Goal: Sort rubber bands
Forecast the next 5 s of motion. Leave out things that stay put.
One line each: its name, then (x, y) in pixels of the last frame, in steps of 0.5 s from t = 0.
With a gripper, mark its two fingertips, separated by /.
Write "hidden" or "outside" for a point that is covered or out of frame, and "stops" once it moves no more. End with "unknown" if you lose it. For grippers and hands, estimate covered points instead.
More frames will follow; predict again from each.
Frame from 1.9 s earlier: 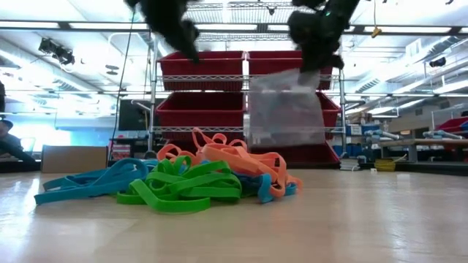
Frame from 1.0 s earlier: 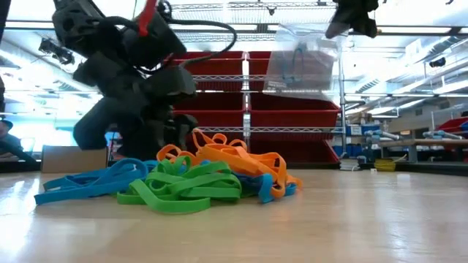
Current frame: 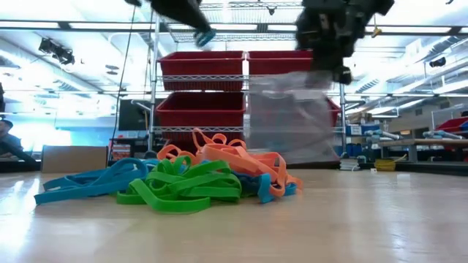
clear plastic zip bag: (290, 118) (247, 119) (229, 121) (226, 121) (221, 117) (224, 114) (221, 115) (217, 112) (212, 105) (219, 103) (230, 106)
blue rubber band: (282, 136) (228, 134) (207, 135) (205, 135) (201, 131) (203, 130) (201, 131) (198, 131) (195, 126) (202, 125) (212, 127)
blue rubber band: (205, 37) (217, 56) (225, 64) (226, 69) (220, 69) (216, 76) (218, 76) (219, 75) (216, 83) (218, 121) (232, 134)
robot's left gripper: (211, 32)/(211, 32) (221, 53)/(221, 53) (225, 55)/(225, 55) (226, 60)/(226, 60) (220, 60)/(220, 60) (211, 80)/(210, 80) (223, 68)/(223, 68) (218, 76)/(217, 76) (219, 82)/(217, 83) (225, 53)/(221, 60) (210, 14)/(204, 13)
robot's right gripper: (305, 86)/(305, 86) (258, 90)/(258, 90) (250, 93)/(250, 93) (248, 92)/(248, 92) (246, 88)/(246, 88) (244, 85)/(244, 85) (242, 83)/(242, 83) (238, 79)/(238, 79) (233, 70)/(233, 70) (237, 69)/(237, 69) (255, 77)/(255, 77)

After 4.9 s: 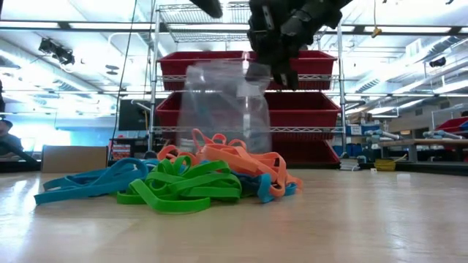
clear plastic zip bag: (225, 108) (249, 97) (272, 85) (285, 83) (281, 94) (265, 120) (232, 111) (226, 103) (230, 96) (236, 88) (243, 79)
blue rubber band: (207, 130) (235, 117) (262, 104) (278, 103) (276, 120) (275, 147) (224, 141) (211, 134) (214, 126) (219, 117) (227, 107)
blue rubber band: (227, 137) (253, 123) (279, 109) (294, 107) (294, 123) (286, 148) (251, 148) (243, 146) (244, 138) (245, 128) (250, 118)
blue rubber band: (75, 180) (70, 181) (64, 182) (74, 158) (106, 97) (166, 68) (219, 43) (223, 67) (219, 84) (215, 95) (217, 102)
robot's left gripper: (219, 15)/(215, 15) (145, 55)/(129, 44) (97, 171)/(78, 170) (77, 195)/(75, 195) (118, 81)/(118, 81) (168, 64)/(168, 64) (221, 28)/(221, 28) (223, 62)/(223, 62) (217, 63)/(215, 63) (210, 54)/(205, 51) (171, 117)/(162, 115)
robot's right gripper: (248, 79)/(248, 79) (292, 61)/(292, 61) (305, 44)/(305, 44) (301, 50)/(301, 50) (297, 53)/(297, 53) (276, 90)/(276, 90) (248, 77)/(248, 77) (246, 71)/(246, 71) (247, 70)/(247, 70) (249, 72)/(249, 72) (271, 40)/(271, 40)

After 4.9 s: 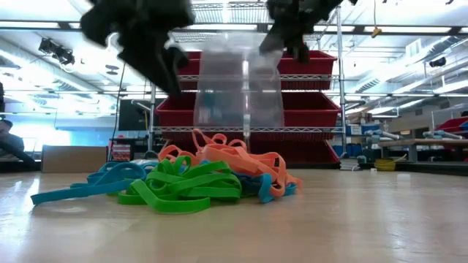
clear plastic zip bag: (240, 81) (255, 71) (270, 61) (276, 57) (276, 57) (281, 71) (290, 94) (292, 102) (290, 100) stops
blue rubber band: (223, 110) (241, 97) (258, 84) (265, 79) (265, 79) (270, 95) (279, 122) (280, 130) (278, 129) stops
blue rubber band: (246, 121) (264, 107) (281, 93) (287, 88) (287, 88) (293, 104) (303, 129) (305, 139) (303, 138) stops
blue rubber band: (213, 104) (231, 94) (250, 84) (257, 80) (257, 80) (261, 96) (267, 123) (267, 133) (265, 132) stops
blue rubber band: (110, 174) (110, 174) (110, 174) (109, 172) (102, 174) (106, 158) (121, 129) (139, 115) (155, 113) (157, 118) (155, 134)
blue rubber band: (121, 170) (121, 170) (121, 170) (119, 170) (112, 172) (114, 158) (124, 132) (139, 121) (154, 120) (156, 125) (152, 141)
robot's left gripper: (179, 101)/(171, 98) (142, 155)/(130, 150) (111, 172)/(97, 168) (122, 168)/(111, 163) (119, 181)/(112, 179) (137, 161)/(136, 160) (144, 85)/(144, 85) (141, 99)/(141, 99) (153, 92)/(151, 91) (157, 101)/(156, 100) (158, 113)/(155, 112)
robot's right gripper: (262, 49)/(262, 49) (300, 15)/(300, 15) (298, 24)/(298, 24) (297, 26)/(297, 26) (297, 27)/(297, 27) (298, 27)/(298, 27) (310, 60)/(310, 60) (307, 68)/(307, 68) stops

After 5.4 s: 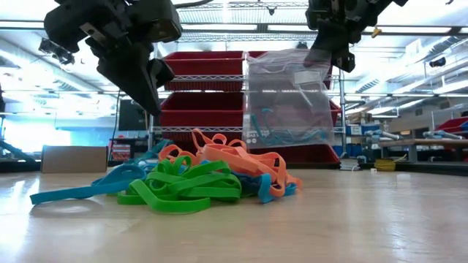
clear plastic zip bag: (288, 99) (288, 99) (287, 99) (286, 98) (285, 97) (267, 97) (235, 96) (236, 87) (235, 79) (231, 80) (235, 88)
blue rubber band: (276, 128) (275, 127) (274, 127) (274, 127) (273, 126) (251, 126) (215, 127) (216, 120) (216, 114) (212, 113) (218, 119)
blue rubber band: (301, 137) (301, 136) (301, 136) (300, 136) (299, 135) (277, 137) (241, 141) (246, 130) (248, 121) (239, 123) (242, 128)
blue rubber band: (263, 131) (263, 130) (262, 130) (261, 129) (261, 129) (240, 128) (205, 126) (206, 119) (206, 113) (204, 112) (208, 119)
blue rubber band: (148, 154) (126, 169) (118, 173) (132, 155) (146, 136) (179, 86) (226, 16) (227, 37) (228, 53) (231, 67) (231, 123)
robot's left gripper: (156, 113)/(156, 112) (147, 160)/(141, 159) (126, 176)/(116, 178) (125, 186)/(117, 186) (129, 174)/(129, 174) (205, 27)/(205, 27) (231, 16)/(231, 16) (241, 34)/(241, 34) (227, 48)/(227, 48) (235, 38)/(235, 39) (231, 20)/(231, 22)
robot's right gripper: (305, 66)/(305, 66) (304, 65)/(304, 65) (304, 65)/(304, 65) (304, 65)/(304, 65) (304, 65)/(304, 65) (289, 67)/(289, 67) (261, 64)/(261, 64) (253, 44)/(253, 44) (254, 43)/(254, 43) (253, 45)/(253, 45) (256, 55)/(256, 55)

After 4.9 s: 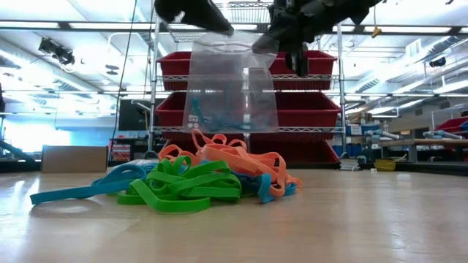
clear plastic zip bag: (232, 83) (251, 66) (261, 48) (263, 49) (263, 51) stops
blue rubber band: (214, 115) (236, 95) (248, 76) (250, 77) (248, 81) stops
blue rubber band: (241, 125) (257, 102) (266, 83) (268, 84) (269, 86) stops
blue rubber band: (205, 115) (226, 93) (239, 73) (241, 75) (240, 78) stops
blue rubber band: (230, 120) (245, 99) (255, 81) (257, 83) (257, 85) stops
blue rubber band: (155, 167) (155, 167) (155, 167) (155, 167) (173, 117) (180, 75) (176, 116) hidden hidden hidden hidden
green rubber band: hidden hidden hidden hidden hidden (172, 85) (169, 128) hidden hidden hidden hidden
robot's left gripper: (232, 29)/(232, 32) (201, 42)/(195, 39) (175, 120)/(164, 117) (177, 182)/(171, 183) (209, 109)/(209, 109) (182, 78)/(182, 78) (183, 121)/(183, 121) (189, 133)/(187, 133) (204, 159)/(202, 159) (220, 193)/(217, 194) (232, 179)/(232, 179)
robot's right gripper: (254, 51)/(254, 51) (272, 41)/(272, 41) (294, 5)/(294, 5) (287, 20)/(287, 20) stops

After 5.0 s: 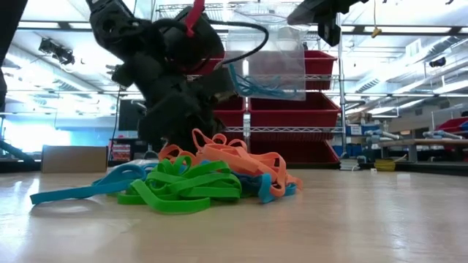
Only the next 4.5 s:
clear plastic zip bag: (264, 53) (254, 73) (245, 94) (233, 86) (232, 85) (239, 83) (251, 75) (257, 66) stops
blue rubber band: (248, 82) (237, 106) (227, 129) (214, 122) (214, 121) (221, 116) (233, 107) (241, 98) stops
blue rubber band: (271, 88) (261, 112) (252, 136) (240, 130) (239, 128) (246, 122) (259, 111) (265, 102) stops
blue rubber band: (240, 79) (229, 103) (218, 128) (205, 121) (204, 118) (213, 114) (226, 105) (233, 95) stops
blue rubber band: (257, 87) (248, 111) (239, 134) (227, 128) (226, 127) (233, 121) (245, 110) (251, 101) stops
blue rubber band: hidden hidden (234, 13) (240, 34) (241, 57) (235, 92) (240, 106) (247, 97) stops
robot's left gripper: (232, 179)/(232, 179) (234, 63)/(234, 63) outside (251, 20)/(251, 20) (243, 45)/(243, 45) (232, 45)/(231, 46) (210, 42)/(208, 41) (160, 115)/(148, 114) (118, 174)/(98, 176) (132, 206)/(125, 210)
robot's right gripper: (289, 22)/(289, 22) (291, 33)/(291, 33) (265, 59)/(265, 59) (256, 52)/(256, 52) (254, 51)/(254, 51) (258, 49)/(258, 49) (271, 41)/(271, 41) (280, 31)/(280, 31) stops

